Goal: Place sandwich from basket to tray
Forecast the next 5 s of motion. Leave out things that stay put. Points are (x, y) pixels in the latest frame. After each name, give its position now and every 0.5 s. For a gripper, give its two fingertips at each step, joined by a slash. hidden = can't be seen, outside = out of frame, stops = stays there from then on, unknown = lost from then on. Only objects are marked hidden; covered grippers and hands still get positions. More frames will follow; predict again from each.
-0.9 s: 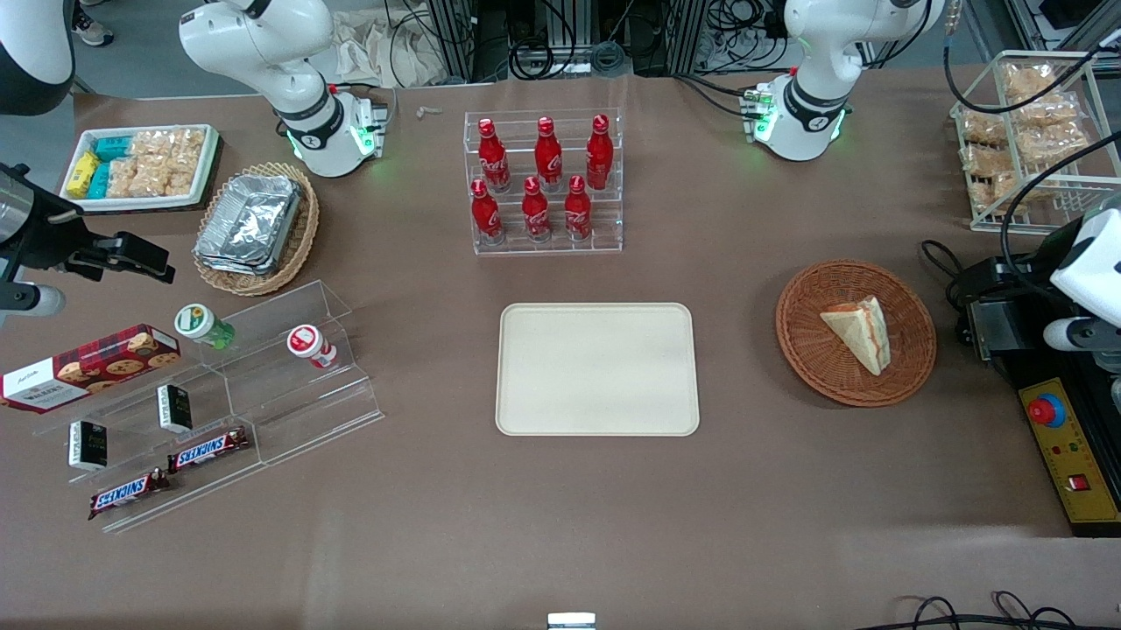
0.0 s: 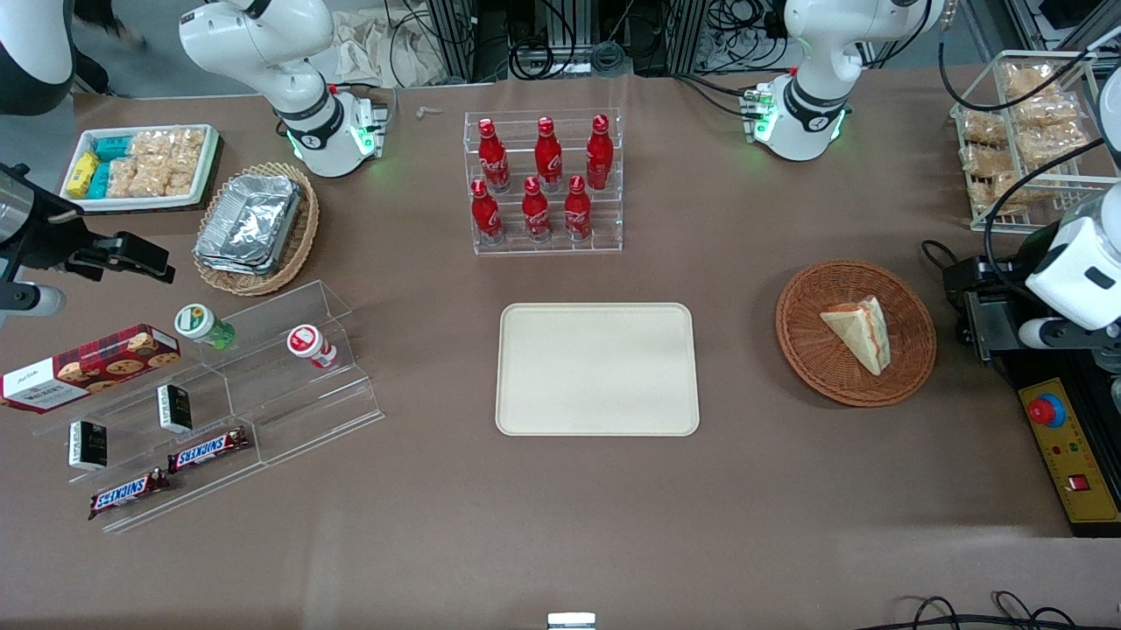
triangular sandwich: (858, 333) (858, 333) (858, 333) (858, 333) (858, 333) (858, 333) (860, 332) (870, 330) (876, 334) (877, 345) (839, 358)
right gripper: (946, 273)/(955, 290) (913, 269)/(927, 278) (884, 277)/(902, 282) (865, 304)/(884, 308) (849, 322)/(871, 325) (842, 329)/(865, 327) (844, 329)/(866, 323) (859, 328)/(877, 319) (866, 329)/(883, 318) (864, 333)/(884, 322) (821, 337)/(846, 328)

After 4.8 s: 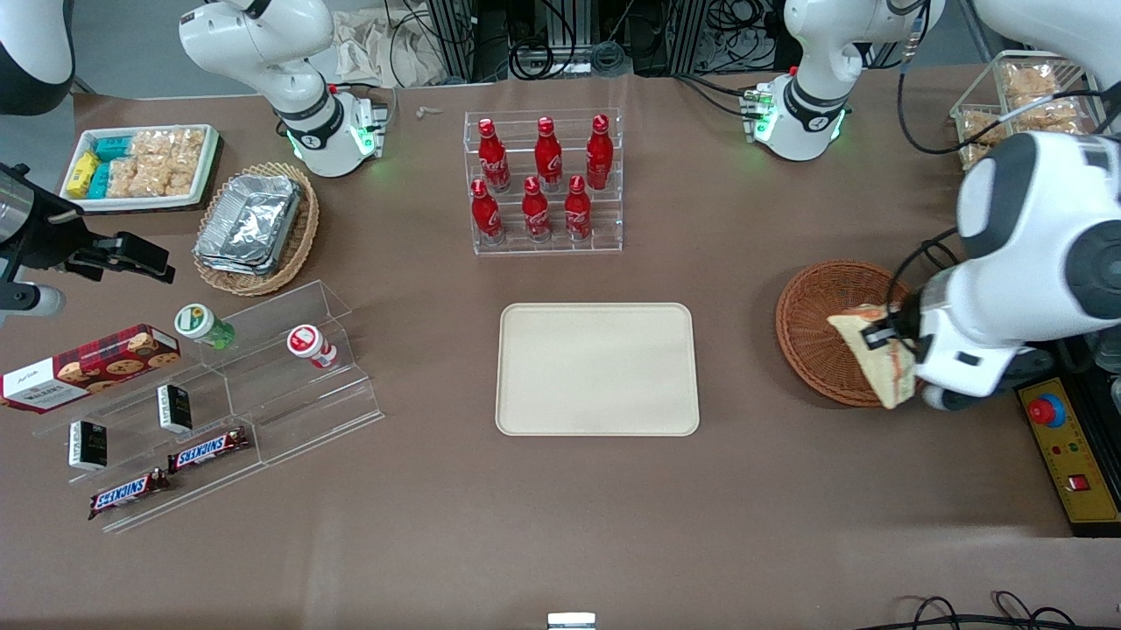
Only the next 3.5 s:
triangular sandwich: (878, 352) (785, 366) hidden hidden hidden hidden hidden (667, 378)
right gripper: (864, 336)/(885, 324) (763, 338)/(792, 335) (706, 346)/(736, 346) (683, 359)/(710, 359) (660, 372)/(685, 372) (730, 360)/(753, 359) (824, 343)/(847, 339) (916, 326)/(937, 320)

